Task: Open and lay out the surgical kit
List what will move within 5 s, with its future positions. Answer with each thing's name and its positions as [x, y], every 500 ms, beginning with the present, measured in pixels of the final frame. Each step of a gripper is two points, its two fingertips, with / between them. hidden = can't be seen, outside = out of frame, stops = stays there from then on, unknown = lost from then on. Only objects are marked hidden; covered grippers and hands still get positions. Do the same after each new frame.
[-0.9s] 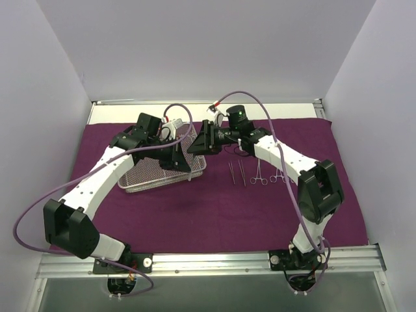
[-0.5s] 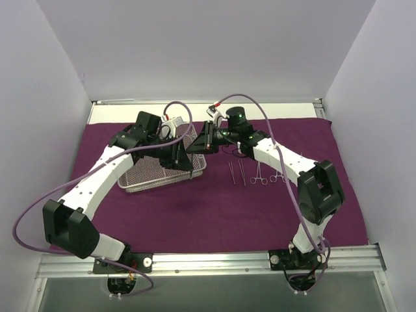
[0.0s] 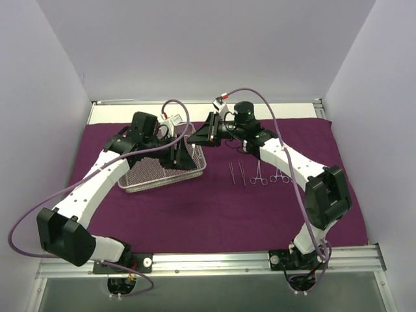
flat steel scalpel handle: [192, 157] [191, 155] [184, 166] [179, 176] [179, 179] [180, 177] hidden [229, 152] [225, 161] [222, 166] [222, 169]
left gripper: [197, 167]/[196, 169] [196, 170]/[195, 172] [188, 182]/[187, 184] [184, 190]/[183, 192] [184, 190]/[183, 192] [186, 186]/[184, 188] [186, 175]/[185, 190] [175, 156]/[170, 177] [164, 153]/[153, 171] [163, 159]/[150, 175] [164, 157]/[152, 175]
right gripper: [186, 140]/[190, 144] [188, 137]/[195, 141] [209, 156]/[229, 170] [197, 154]/[209, 167] [188, 155]/[197, 167] [181, 159]/[189, 170] [183, 165]/[187, 171] [208, 164]/[211, 167] [223, 168]/[226, 170] [220, 174]/[224, 174] [221, 176]/[225, 176]

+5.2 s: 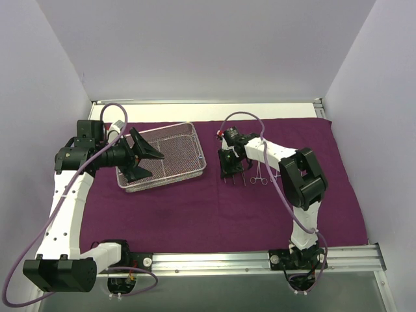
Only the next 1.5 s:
right gripper: [221, 177]/[225, 177] [220, 179]/[225, 178] [219, 179]/[227, 179] [223, 168]/[239, 167]

